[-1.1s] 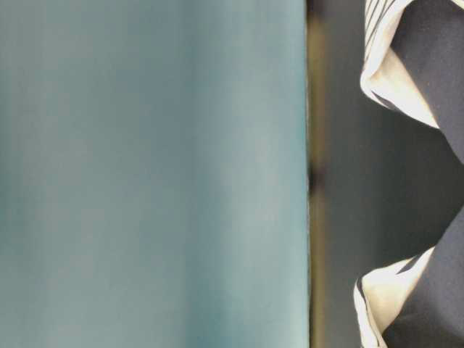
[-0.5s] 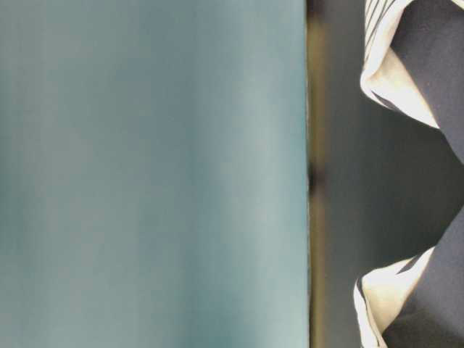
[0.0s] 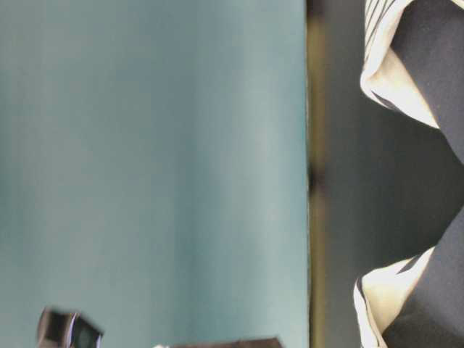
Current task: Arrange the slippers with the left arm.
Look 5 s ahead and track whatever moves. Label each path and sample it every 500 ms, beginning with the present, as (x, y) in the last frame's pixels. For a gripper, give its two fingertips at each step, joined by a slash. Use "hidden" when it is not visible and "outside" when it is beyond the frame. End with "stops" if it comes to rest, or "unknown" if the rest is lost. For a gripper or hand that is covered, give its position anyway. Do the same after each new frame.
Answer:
navy slipper with striped strap: (419, 301) (419, 301) (419, 301) (419, 301) (418, 302) (388, 302) (393, 280) (400, 265) (406, 249) (408, 244) (410, 239)
robot's left gripper: outside/(289, 340) (334, 340)/(344, 308) outside/(386, 316) (373, 339)/(381, 325) (377, 338)/(381, 333) (319, 295)/(322, 295) (323, 268)/(326, 269) (349, 253)/(354, 255) (346, 240)/(351, 242) (338, 238)/(374, 256) (283, 90)/(339, 120)

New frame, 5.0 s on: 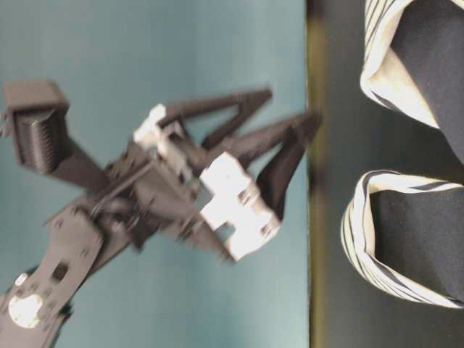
navy slipper with striped strap: (419, 64) (419, 64) (402, 67) (359, 77) (316, 86) (335, 98) (366, 107) (389, 107) (408, 108) stops
robot's left gripper: (283, 94)/(337, 123) (358, 27)/(430, 56) (407, 36)/(432, 45) (336, 41)/(341, 40) (301, 103)/(302, 100) (344, 121)/(346, 118) (359, 123)/(365, 117) (358, 135)/(386, 105) (286, 115)/(304, 92) (203, 164)/(202, 157) (129, 264)/(107, 287)

